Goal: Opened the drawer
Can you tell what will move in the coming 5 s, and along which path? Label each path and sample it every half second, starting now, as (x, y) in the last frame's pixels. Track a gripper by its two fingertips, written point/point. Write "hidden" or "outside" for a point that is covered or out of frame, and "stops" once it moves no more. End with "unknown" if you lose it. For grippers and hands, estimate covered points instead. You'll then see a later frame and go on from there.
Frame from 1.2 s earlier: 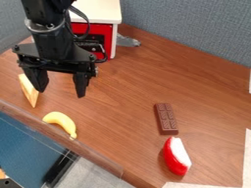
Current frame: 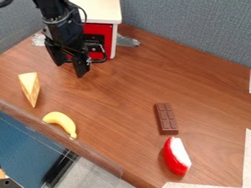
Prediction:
red drawer with black handle: (84, 42) (84, 42) (84, 42) (84, 42) (84, 42) (84, 43) (84, 46) (85, 49) (85, 53) (85, 56) (84, 58)
black robot gripper: (60, 65)/(80, 77) (70, 64)/(85, 80) (80, 60)/(92, 77) (87, 56)/(96, 73) (88, 58)/(93, 75) (87, 64)/(91, 78) (87, 70)/(90, 82) (87, 77)/(89, 86) (87, 84)/(89, 93) (87, 91)/(89, 99) (86, 95)/(88, 104)

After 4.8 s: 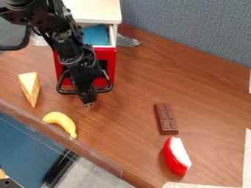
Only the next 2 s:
black robot gripper: (87, 94)/(88, 103) (86, 97)/(88, 106) (84, 96)/(86, 107) (80, 93)/(83, 108) (76, 90)/(80, 108)

